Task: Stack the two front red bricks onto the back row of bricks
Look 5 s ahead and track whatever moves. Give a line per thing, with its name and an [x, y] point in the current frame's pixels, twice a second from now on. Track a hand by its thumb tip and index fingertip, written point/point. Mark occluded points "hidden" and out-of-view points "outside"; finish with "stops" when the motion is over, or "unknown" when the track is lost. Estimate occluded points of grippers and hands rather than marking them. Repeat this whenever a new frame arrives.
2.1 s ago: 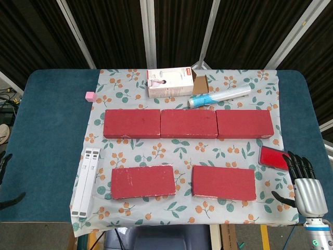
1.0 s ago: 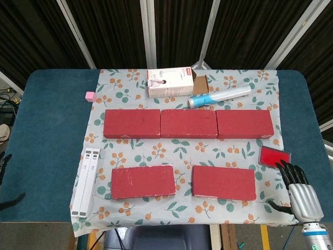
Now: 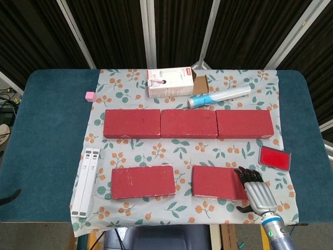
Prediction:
red brick: [224, 183] [224, 183] [224, 181] [224, 179] [225, 179] [225, 179] [230, 165] [228, 144] [218, 125] [214, 120] [214, 119]
right robot hand: [237, 207]/[235, 170] [223, 203]/[219, 166] [219, 199]/[214, 163] [219, 196]/[213, 160] [223, 196]/[217, 160] [224, 195]/[217, 160] [227, 183]/[223, 147] [225, 162]/[219, 125] [215, 141]/[210, 106] [212, 134]/[206, 102] [211, 132]/[205, 102]

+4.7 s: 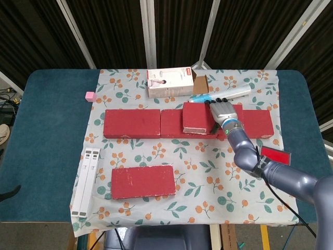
left robot hand: [20, 185]/[1, 148] [22, 185]/[5, 149] [22, 185]/[5, 149] [22, 185]/[6, 149] [22, 185]/[5, 149] [24, 184]/[7, 148] [25, 185]/[9, 147] [47, 180]/[40, 139] [79, 176]/[87, 135] [114, 182]/[125, 144] [129, 195]/[141, 155]
right robot hand: [211, 133]/[205, 102] [211, 132]/[205, 102] [213, 133]/[206, 102] [214, 133]/[207, 102] [214, 133]/[207, 101] [228, 142]/[226, 106] [254, 176]/[261, 137] [265, 191]/[276, 154] [268, 192]/[281, 154] stops

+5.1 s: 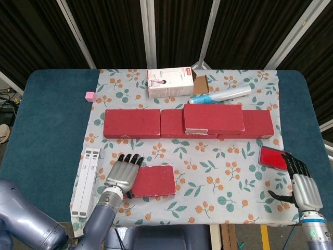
red brick: [143, 182] [143, 182] [143, 182] [143, 182] [143, 182] [145, 181] [145, 181] [144, 181] [144, 180] [142, 179] [140, 171]
left robot hand: [131, 198]/[143, 158] [133, 203]/[144, 164] [131, 203]/[142, 164] [132, 200]/[142, 162] [135, 200]/[145, 162] [137, 200]/[148, 163] [138, 200]/[148, 163] [138, 199]/[147, 162] [137, 198]/[146, 161] [136, 196]/[143, 161] [134, 189]/[140, 153]

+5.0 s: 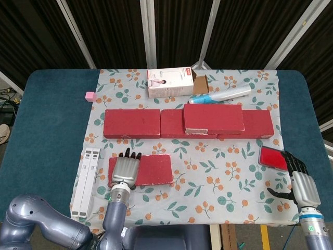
red brick: [140, 171] [143, 156] [142, 133] [140, 117] [139, 114] [142, 116] [145, 117] [149, 118] [151, 118] [153, 119] [154, 119]
left robot hand: [134, 189]/[140, 153] [135, 174]/[144, 138] [134, 150]/[144, 115] [132, 132]/[142, 99] [131, 128]/[141, 96] [134, 129]/[144, 98] [138, 130]/[147, 99] [142, 131]/[151, 100] [143, 132]/[152, 100] [145, 132]/[154, 101] [147, 133]/[156, 101]
right robot hand: [267, 188]/[281, 152] [267, 187]/[281, 152] [270, 186]/[284, 152] [271, 185]/[287, 152] [271, 184]/[286, 152] [271, 184]/[286, 152] [271, 184]/[287, 151] [272, 184]/[287, 151] stops

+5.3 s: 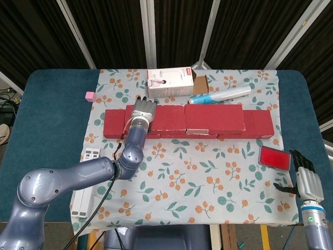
left robot hand: [148, 133]/[157, 102] [148, 133]/[157, 101] [150, 132]/[158, 100] [144, 126]/[150, 91] [101, 126]/[105, 96] [102, 138]/[107, 114] [113, 140]/[119, 114] [118, 141]/[124, 114] [120, 141]/[126, 115] [111, 141]/[117, 112] [101, 141]/[107, 109]

